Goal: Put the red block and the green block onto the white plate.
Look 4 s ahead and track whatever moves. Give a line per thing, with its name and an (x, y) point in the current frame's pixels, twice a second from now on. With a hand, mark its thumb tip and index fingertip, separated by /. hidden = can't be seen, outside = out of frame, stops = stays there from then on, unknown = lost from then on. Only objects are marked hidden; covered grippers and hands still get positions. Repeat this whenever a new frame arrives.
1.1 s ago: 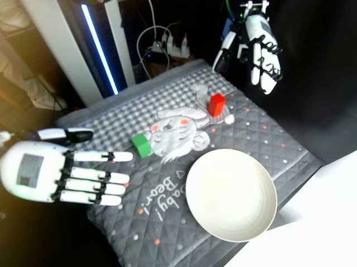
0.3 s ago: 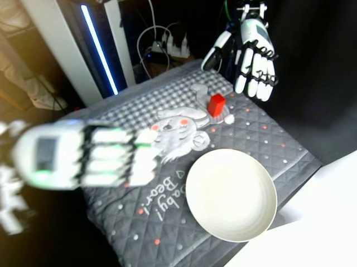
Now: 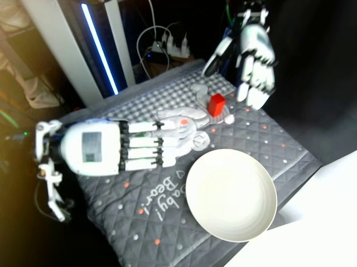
red block: (216, 105) (216, 105) (215, 105) (214, 104) (218, 108) (230, 131) (236, 158) (228, 167) (228, 167)
green block: (142, 145) (142, 145) (141, 144) (140, 143) (146, 144) (183, 154) (215, 162) hidden (228, 196)
left robot hand: (128, 123)/(175, 125) (130, 132)/(172, 138) (134, 134)/(167, 141) (136, 135)/(158, 142) (142, 137)/(162, 144) (178, 146)/(200, 155) (212, 150)/(247, 166) (183, 135)/(236, 150) (139, 121)/(188, 120)
right robot hand: (205, 76)/(240, 100) (200, 84)/(225, 113) (204, 89)/(220, 115) (205, 94)/(213, 112) (210, 99)/(216, 116) (222, 122)/(236, 138) (229, 137)/(258, 162) (222, 106)/(265, 136) (219, 71)/(265, 85)

